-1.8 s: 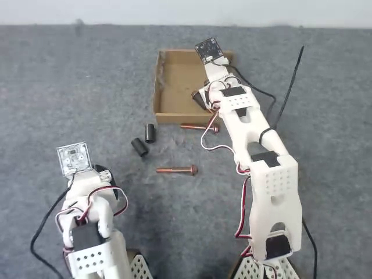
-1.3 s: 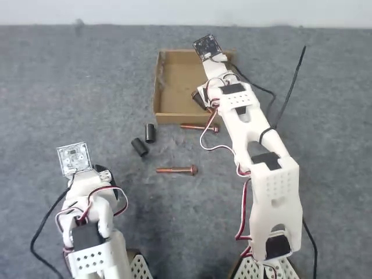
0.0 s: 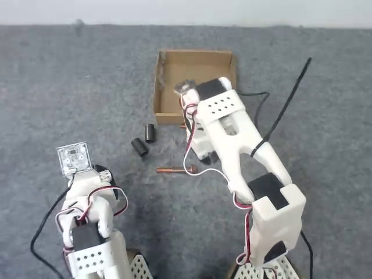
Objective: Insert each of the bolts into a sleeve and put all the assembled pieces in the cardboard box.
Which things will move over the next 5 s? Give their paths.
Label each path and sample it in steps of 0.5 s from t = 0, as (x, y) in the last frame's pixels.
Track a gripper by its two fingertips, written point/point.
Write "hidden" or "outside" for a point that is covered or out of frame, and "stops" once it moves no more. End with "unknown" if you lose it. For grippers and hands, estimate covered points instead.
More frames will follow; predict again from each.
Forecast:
left gripper: (93, 167)/(97, 166) (93, 167)/(97, 166) (80, 168)/(84, 167) (76, 168)/(80, 166) (77, 167)/(81, 165) (79, 164)/(83, 163) (84, 165)/(88, 164) stops
right gripper: (206, 162)/(217, 158) (207, 181)/(218, 175) (192, 173)/(203, 166) (171, 164)/(181, 156) (158, 154)/(170, 145) (149, 143)/(162, 136) (145, 136)/(160, 131) (144, 133)/(160, 129) (144, 135)/(160, 132) (144, 136)/(157, 133) (146, 137)/(156, 134)

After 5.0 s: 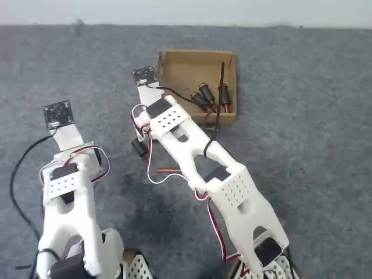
black sleeve: hidden (163, 143) (208, 127) (234, 134) (258, 155) (268, 166) (268, 171) (265, 171) (264, 171) (270, 171) (275, 173)
left gripper: (86, 165)/(90, 164) (86, 165)/(90, 164) (86, 165)/(90, 164) (86, 165)/(90, 164) (86, 165)/(90, 164) (86, 165)/(91, 164) (87, 165)/(91, 164) (87, 165)/(91, 164) (87, 165)/(91, 164) (106, 167)/(109, 168) (137, 172)/(140, 180)
right gripper: (146, 137)/(156, 134) (158, 145)/(169, 142) (202, 128)/(213, 126) (228, 134)/(239, 133) (253, 155)/(264, 154) (263, 165)/(273, 165) (263, 169)/(273, 169) (260, 171)/(270, 170) (259, 171)/(269, 170) (265, 171)/(276, 171) (270, 173)/(280, 172)

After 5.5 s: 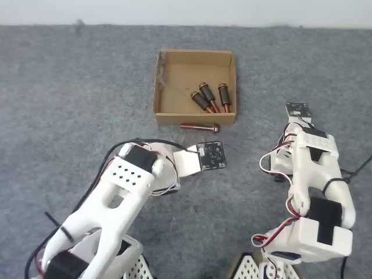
copper bolt: hidden hidden (177, 170) (177, 170) (177, 170) (177, 170) (177, 169) hidden hidden (129, 148) (122, 152)
left gripper: (169, 178)/(171, 191) (175, 179)/(176, 193) (181, 168)/(181, 183) (183, 161)/(185, 174) (187, 160)/(187, 172) (189, 162)/(188, 171) (187, 164)/(187, 169) (182, 161)/(186, 166) (156, 153)/(161, 155) (124, 143)/(131, 143) (118, 146)/(125, 146)
right gripper: (274, 174)/(285, 174) (274, 174)/(285, 174) (274, 174)/(285, 174) (274, 174)/(285, 174) (274, 174)/(285, 174) (274, 174)/(285, 174) (274, 174)/(284, 174) (274, 174)/(284, 174) (273, 172)/(283, 171) (272, 169)/(282, 167) (265, 125)/(275, 122)

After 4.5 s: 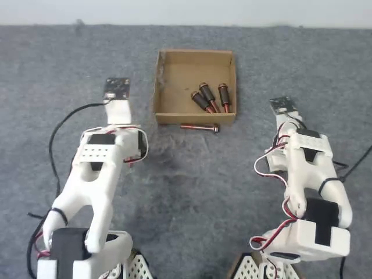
black sleeve: (277, 169) hidden (250, 93) (230, 96) (218, 117) (214, 136) (216, 142) (211, 143) stops
copper bolt: (129, 148) (122, 152) (120, 152) (120, 152) (120, 152) (120, 152) (120, 152) (120, 151) (133, 127) (164, 93) (183, 105)
left gripper: (124, 143)/(131, 143) (118, 146)/(125, 146) (116, 147)/(123, 146) (116, 147)/(123, 146) (116, 147)/(123, 146) (116, 147)/(123, 146) (116, 147)/(123, 146) (116, 145)/(123, 145) (127, 117)/(134, 117) (159, 84)/(167, 85) (175, 96)/(185, 97)
right gripper: (272, 169)/(282, 167) (265, 125)/(275, 122) (249, 96)/(259, 93) (225, 92)/(235, 90) (213, 114)/(224, 111) (208, 133)/(220, 131) (210, 139)/(222, 137) (205, 141)/(217, 137) stops

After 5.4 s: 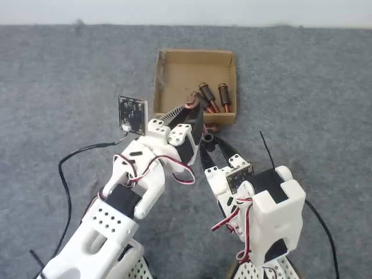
copper bolt: (198, 115) (202, 130) (204, 141) (204, 144) (204, 140) (202, 134) (201, 127) (203, 127) (199, 124) (202, 126) (203, 127)
left gripper: (188, 106)/(199, 107) (193, 120)/(204, 121) (196, 130)/(207, 133) (196, 132)/(207, 135) (195, 128)/(206, 131) (193, 122)/(204, 124) (191, 116)/(202, 117) (194, 116)/(204, 117) (190, 114)/(201, 116) (193, 115)/(203, 117) (194, 116)/(204, 117)

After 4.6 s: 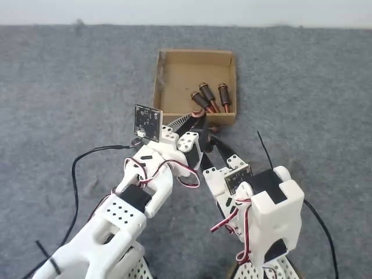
copper bolt: (203, 127) (203, 127) (204, 128) (205, 132) (207, 137) (208, 137) (212, 142) stops
left gripper: (194, 116)/(204, 117) (194, 116)/(204, 117) (195, 117)/(205, 118) (198, 123)/(208, 125) (201, 131)/(210, 133) (201, 131)/(216, 133) (198, 127)/(217, 132) (195, 124)/(214, 129) (171, 124)/(190, 126) (135, 130)/(145, 130) (117, 142)/(122, 141)

